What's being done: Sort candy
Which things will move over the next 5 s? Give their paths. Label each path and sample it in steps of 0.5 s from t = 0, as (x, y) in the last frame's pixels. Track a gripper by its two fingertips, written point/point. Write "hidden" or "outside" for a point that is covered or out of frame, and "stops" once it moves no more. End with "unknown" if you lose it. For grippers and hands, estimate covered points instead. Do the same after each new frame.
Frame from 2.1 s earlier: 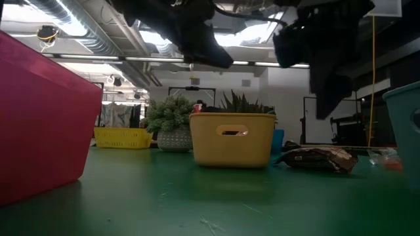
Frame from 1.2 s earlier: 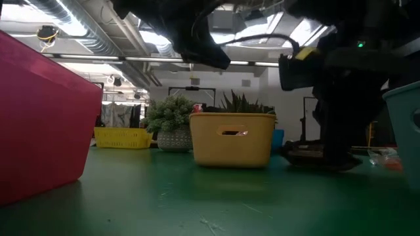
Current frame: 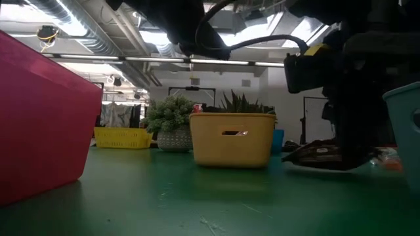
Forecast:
brown candy bag: (327, 155) (316, 107) (299, 55) (268, 7) (265, 6) (264, 7) (262, 8) (240, 11) (151, 15) (63, 20) hidden
robot's left gripper: (228, 57)/(228, 53) (225, 45)/(223, 40) (228, 18)/(224, 2) outside outside outside outside outside outside outside outside
robot's right gripper: (348, 166)/(345, 168) (358, 126)/(354, 132) (318, 60)/(314, 72) outside/(264, 15) outside/(257, 16) (260, 0)/(256, 16) (260, 1)/(256, 17) outside/(254, 24) outside outside (350, 33)/(333, 54)

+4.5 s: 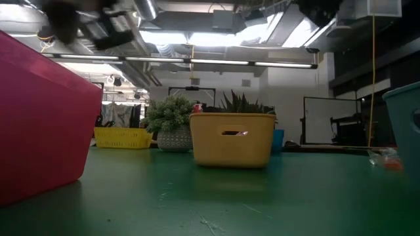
orange candy in clear wrapper: (387, 158) (387, 158) (387, 158) (387, 158) (387, 159) (386, 159) (386, 155) (387, 150) (381, 132) (329, 41) (310, 9)
robot's left gripper: outside outside (42, 8)/outside (85, 19)/outside (86, 19)/outside (91, 21)/outside (129, 6)/outside (150, 12)/outside (157, 9)/outside outside outside
robot's right gripper: outside (350, 33)/(333, 54) (362, 63)/(348, 75) (386, 127)/(377, 129) (399, 153)/(389, 155) (400, 173)/(389, 173) (400, 176)/(392, 175) (397, 176)/(393, 175) (388, 142)/(381, 145) (316, 33)/(311, 49) outside/(290, 6)

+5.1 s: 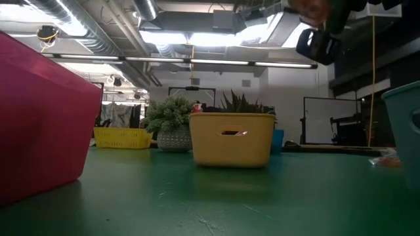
orange candy in clear wrapper: (308, 7) hidden hidden hidden hidden (287, 2) hidden (207, 30) (160, 73) (126, 106) (118, 117)
robot's left gripper: outside outside outside outside outside outside outside (199, 26)/(199, 26) (142, 79)/(142, 79) (126, 95)/(126, 95) (116, 99)/(120, 101)
robot's right gripper: outside/(289, 8) outside outside outside outside outside outside (327, 13)/(318, 38) (338, 57)/(334, 73) stops

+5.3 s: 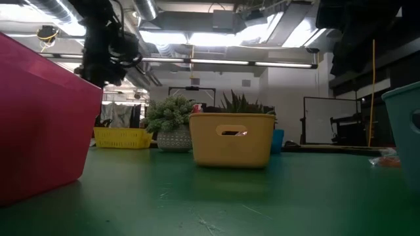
robot's left gripper: (87, 104)/(90, 105) (50, 124)/(48, 124) (49, 134)/(44, 136) (60, 144)/(55, 146) (59, 147)/(55, 148) (59, 148)/(58, 148) (93, 136)/(93, 136) (138, 94)/(138, 94) (127, 94)/(130, 97) (107, 102)/(109, 105) (88, 120)/(92, 122)

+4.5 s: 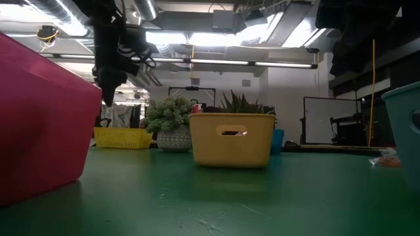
robot's left gripper: (107, 102)/(109, 105) (88, 120)/(92, 122) (94, 130)/(98, 134) (94, 141)/(97, 145) (88, 147)/(89, 149) (88, 148)/(88, 148) (99, 141)/(100, 141) (86, 133)/(88, 137) (82, 141)/(85, 144) (89, 145)/(90, 146) (94, 146)/(94, 146)

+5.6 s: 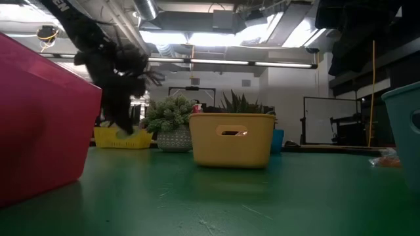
orange candy in clear wrapper: (388, 161) (388, 161) (388, 161) (388, 161) (388, 161) (389, 160) (390, 159) (386, 149) (324, 75) (284, 18) hidden
robot's left gripper: (131, 132)/(131, 132) (145, 97)/(146, 97) (133, 97)/(136, 100) (149, 101)/(153, 101) (156, 99)/(160, 98) (168, 92)/(171, 91) (183, 79)/(185, 76) (198, 57)/(198, 53) (209, 18)/(207, 10) outside outside
robot's right gripper: (336, 58)/(332, 74) (336, 59)/(332, 74) (336, 59)/(332, 74) (373, 111)/(370, 118) (398, 143)/(393, 146) (416, 172)/(403, 166) outside/(411, 173) (410, 162)/(406, 161) (350, 103)/(348, 105) outside outside

